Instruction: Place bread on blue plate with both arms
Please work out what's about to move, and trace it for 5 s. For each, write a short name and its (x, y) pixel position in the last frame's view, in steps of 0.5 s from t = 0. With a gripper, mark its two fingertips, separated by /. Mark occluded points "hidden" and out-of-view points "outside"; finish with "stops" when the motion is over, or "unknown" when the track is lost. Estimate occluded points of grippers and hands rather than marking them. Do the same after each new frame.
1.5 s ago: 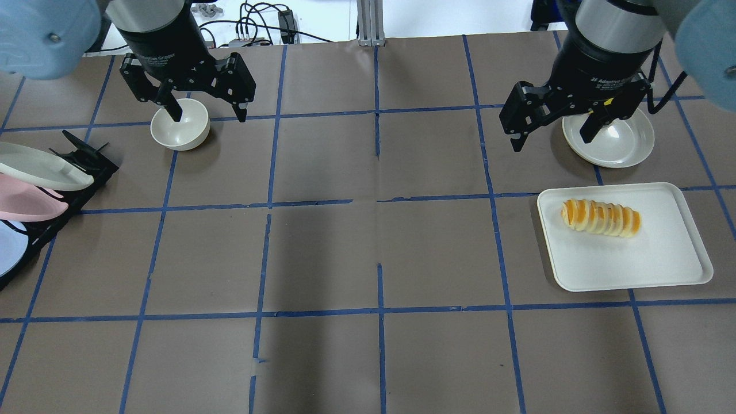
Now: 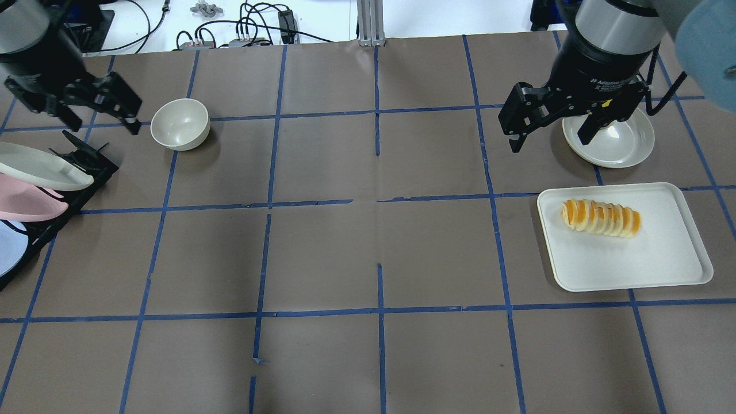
blue plate: (7, 246) (7, 246) (7, 246) (7, 246) (7, 246) (7, 246) (7, 246) (5, 247) hidden hidden (16, 233)
robot's left gripper: (80, 129)/(135, 132) outside outside outside outside outside outside outside outside outside outside
robot's right gripper: (515, 147)/(578, 141) (549, 157)/(603, 140) (601, 204)/(630, 175) (600, 220)/(621, 186) (589, 225)/(608, 195) (598, 201)/(606, 194) (595, 167)/(597, 166) (592, 199)/(614, 180) (589, 215)/(616, 190) (578, 229)/(602, 206) (596, 215)/(610, 203)

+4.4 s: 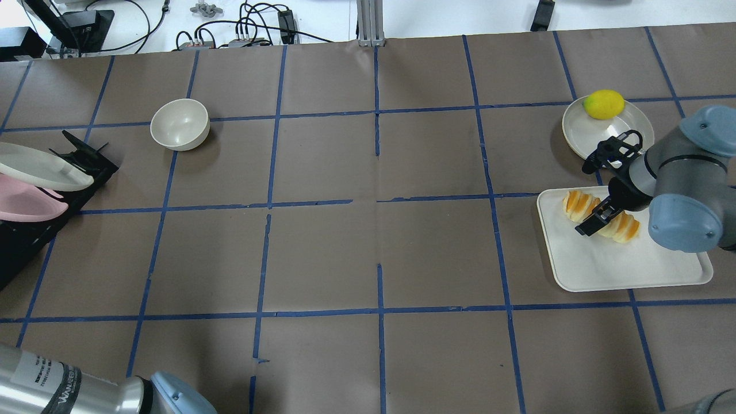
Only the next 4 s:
striped bread loaf: (603, 215) (604, 215) (620, 186) (594, 157) (536, 155) (474, 160) (417, 167) (389, 182) (384, 185)
blue plate: hidden (2, 236) (95, 215) (245, 191) (322, 186) (368, 188) (367, 196) stops
robot's left gripper: outside outside (36, 201)/(39, 201) (206, 179)/(209, 179) (302, 180)/(304, 179) (330, 185)/(332, 184) (319, 176)/(346, 166) (260, 163)/(303, 151) (193, 151)/(246, 149)
robot's right gripper: (580, 229)/(605, 205) (589, 223)/(607, 207) (616, 184)/(620, 181) (592, 153)/(596, 151) (546, 140)/(550, 138) (463, 157)/(467, 155) (407, 159)/(412, 157) (390, 162)/(418, 151) (403, 155)/(443, 135)

